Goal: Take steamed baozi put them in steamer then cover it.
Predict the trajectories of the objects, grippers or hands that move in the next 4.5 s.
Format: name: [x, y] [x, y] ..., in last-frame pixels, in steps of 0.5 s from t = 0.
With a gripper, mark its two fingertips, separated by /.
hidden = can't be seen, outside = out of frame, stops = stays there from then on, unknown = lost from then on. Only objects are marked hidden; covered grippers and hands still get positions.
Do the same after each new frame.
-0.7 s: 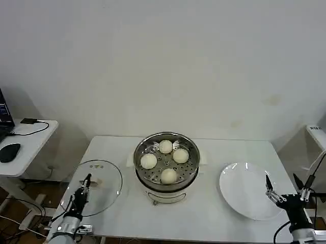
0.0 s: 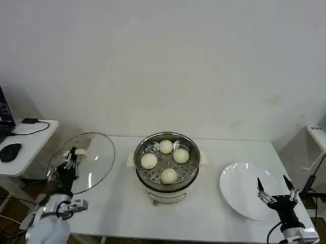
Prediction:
glass lid with white handle: [81, 163] [110, 159] [138, 155] [163, 152] [166, 156] stops
robot's left gripper: [78, 149]/[78, 149] [114, 132]/[114, 132] [149, 132]/[149, 132] [165, 137]/[165, 137] [170, 140]/[170, 140] [170, 142]/[170, 142] [171, 136]/[171, 149] [169, 134]/[170, 147] [158, 139]/[166, 153] [122, 164]/[142, 172]
robot's right gripper: [260, 175]/[283, 173] [256, 176]/[278, 175] [249, 179]/[270, 177] [245, 180]/[265, 178] [243, 181]/[264, 179] [243, 182]/[263, 180] [242, 182]/[262, 180] [240, 183]/[260, 181] [238, 185]/[258, 182] [235, 187]/[255, 183]

